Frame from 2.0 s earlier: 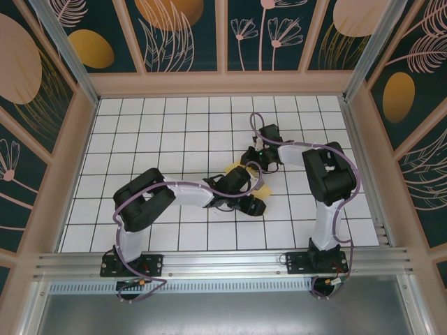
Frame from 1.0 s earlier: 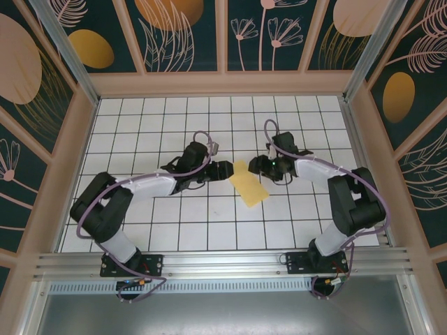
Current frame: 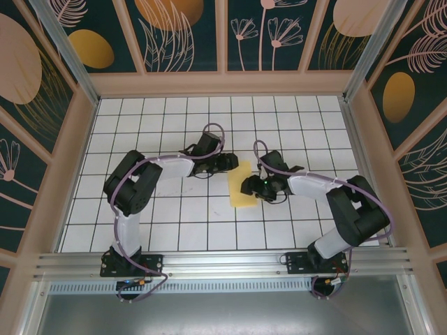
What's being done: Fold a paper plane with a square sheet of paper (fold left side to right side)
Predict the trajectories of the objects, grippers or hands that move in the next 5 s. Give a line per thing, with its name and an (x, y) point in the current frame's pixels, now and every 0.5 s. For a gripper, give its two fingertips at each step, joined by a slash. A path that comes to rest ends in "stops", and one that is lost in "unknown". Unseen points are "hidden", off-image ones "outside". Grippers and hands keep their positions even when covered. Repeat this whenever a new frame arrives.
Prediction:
robot's left gripper: (224, 166)/(236, 163) (220, 159)/(231, 157) (212, 171)/(221, 170) (227, 183)/(232, 183) (228, 182)/(233, 182) (234, 191)/(239, 190) (233, 195)/(238, 195) (232, 198)/(237, 198) (233, 202)/(237, 203) (232, 209)/(237, 210) (228, 186)/(236, 188)
robot's right gripper: (243, 192)/(255, 196) (242, 191)/(253, 196) (243, 184)/(253, 191) (236, 167)/(240, 170) (225, 165)/(228, 167) (225, 166)/(228, 167) (225, 166)/(228, 167) (225, 166)/(228, 168) (225, 166)/(228, 168) (225, 166)/(228, 168) (228, 149)/(237, 154)

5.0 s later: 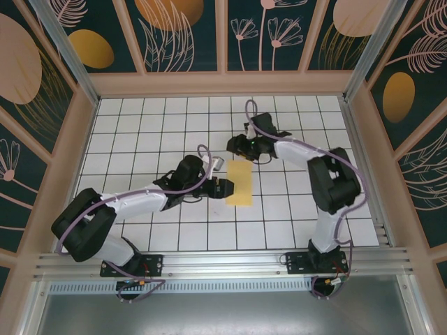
robot's right gripper: (228, 150)/(237, 154) (254, 185)/(264, 191) (253, 184)/(263, 191) (248, 185)/(258, 191) (244, 183)/(253, 189) (243, 181)/(252, 187) (241, 177)/(250, 182) stops

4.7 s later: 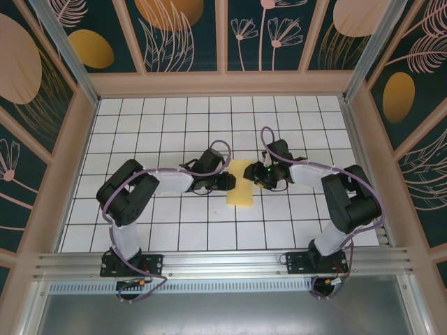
robot's left gripper: (229, 184)/(234, 184) (229, 184)/(234, 185) (229, 184)/(234, 184) (229, 184)/(234, 185) (225, 183)/(234, 183) (225, 183)/(235, 188) (237, 192)/(249, 200) (236, 195)/(250, 204) (239, 195)/(253, 206) (239, 195)/(253, 207) (241, 197)/(248, 204)
robot's right gripper: (245, 177)/(255, 182) (244, 179)/(254, 184) (244, 182)/(254, 188) (242, 185)/(251, 191) (242, 180)/(251, 186) (239, 174)/(246, 181) stops

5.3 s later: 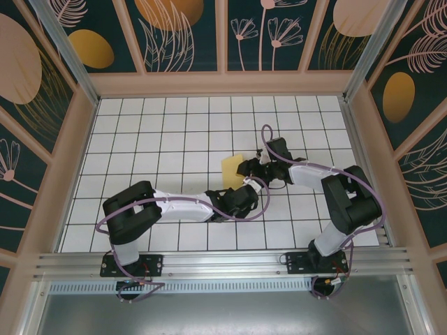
robot's left gripper: (242, 198)/(245, 202) (243, 198)/(243, 198) (240, 192)/(250, 200) (237, 189)/(252, 201) (239, 188)/(250, 198) (243, 193)/(245, 194) (242, 192)/(242, 193) (235, 191)/(235, 191) (231, 187)/(231, 187) (228, 187)/(228, 187) (224, 186)/(224, 186)
robot's right gripper: (237, 174)/(244, 181) (237, 174)/(244, 181) (236, 174)/(244, 180) (234, 172)/(242, 179) (233, 170)/(240, 178) (234, 172)/(241, 179) (236, 169)/(244, 177) (249, 172)/(253, 175) (245, 192)/(246, 193) stops

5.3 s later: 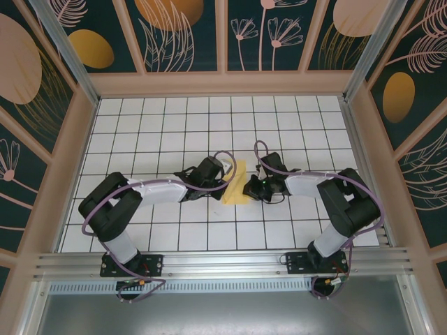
robot's right gripper: (244, 194)/(245, 194) (244, 194)/(245, 194) (244, 194)/(245, 195) (244, 194)/(245, 195) (244, 194)/(244, 194) (243, 194)/(244, 194) (243, 194)/(244, 194) (243, 194)/(244, 194) (243, 194)/(244, 194) (243, 194)/(244, 194) (245, 182)/(245, 182)

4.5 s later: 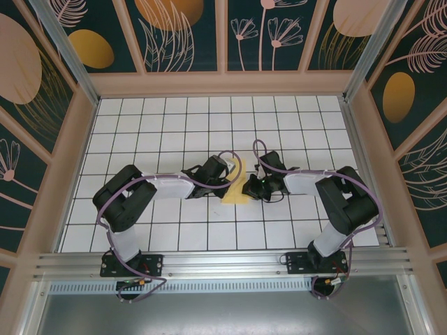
robot's left gripper: (225, 184)/(225, 184) (225, 184)/(225, 184) (225, 184)/(225, 184) (225, 184)/(225, 184) (225, 183)/(225, 184) (225, 183)/(226, 183) (220, 165)/(232, 171) (223, 159)/(235, 165) (230, 187)/(239, 190) (230, 194)/(238, 197) (229, 196)/(237, 198)
robot's right gripper: (243, 194)/(244, 194) (245, 182)/(246, 183) (234, 176)/(235, 177) (234, 180)/(234, 180) (236, 183)/(236, 184) stops

